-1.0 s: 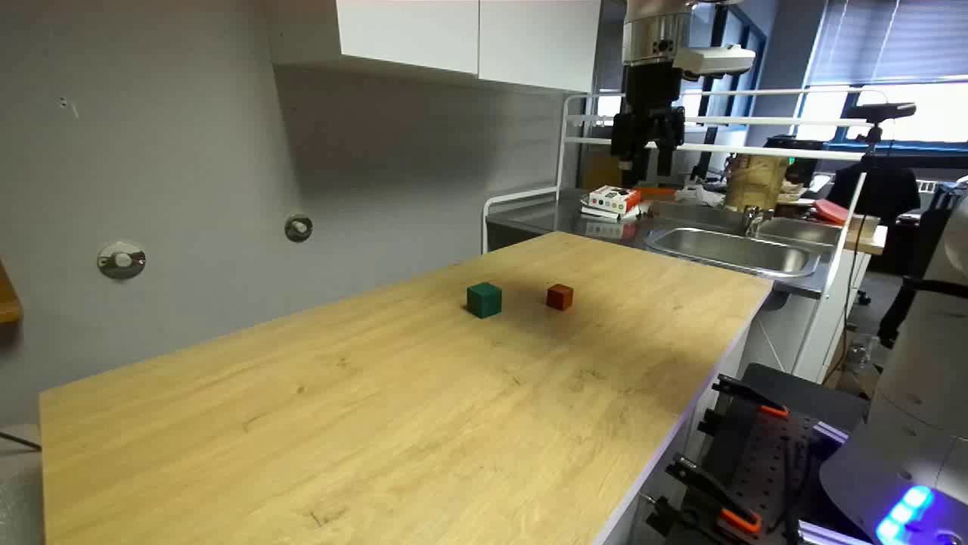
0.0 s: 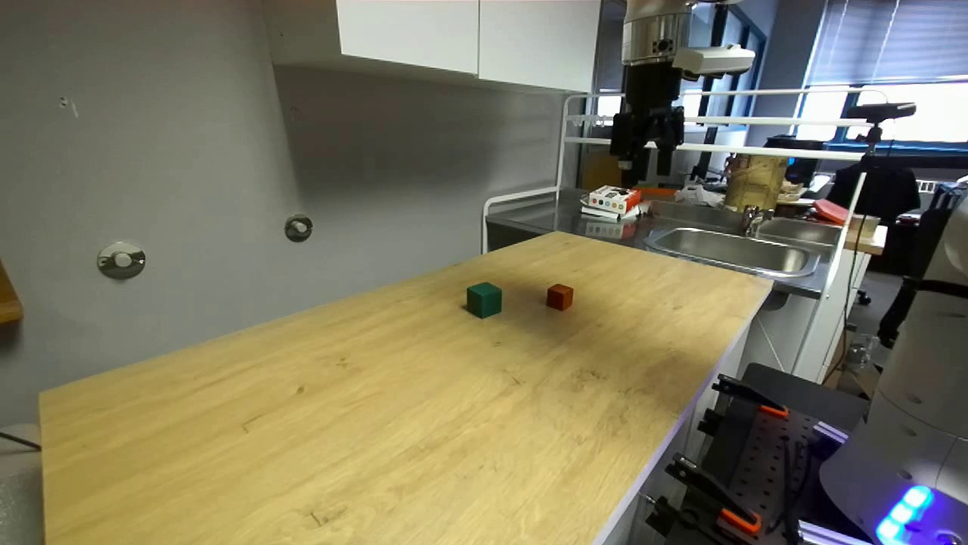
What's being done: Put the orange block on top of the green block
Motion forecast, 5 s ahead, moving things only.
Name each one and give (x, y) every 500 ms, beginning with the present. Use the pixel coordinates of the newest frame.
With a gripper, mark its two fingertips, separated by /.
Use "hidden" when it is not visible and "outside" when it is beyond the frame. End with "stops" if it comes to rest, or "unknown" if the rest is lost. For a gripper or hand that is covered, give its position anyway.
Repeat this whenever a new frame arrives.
orange block: (560, 297) (560, 297) (560, 297) (560, 297) (560, 297) (562, 295) (548, 269) (525, 270) (503, 271) (485, 272) (482, 278)
gripper: (662, 174)/(630, 183) (632, 186)/(599, 194) (586, 225)/(553, 231) (568, 266)/(536, 271) (574, 289)/(544, 295) (572, 299)/(558, 302) (558, 275)/(545, 278) (531, 262)/(518, 267) (502, 266)/(490, 272) (496, 275)/(485, 282) (496, 279)/(482, 287)

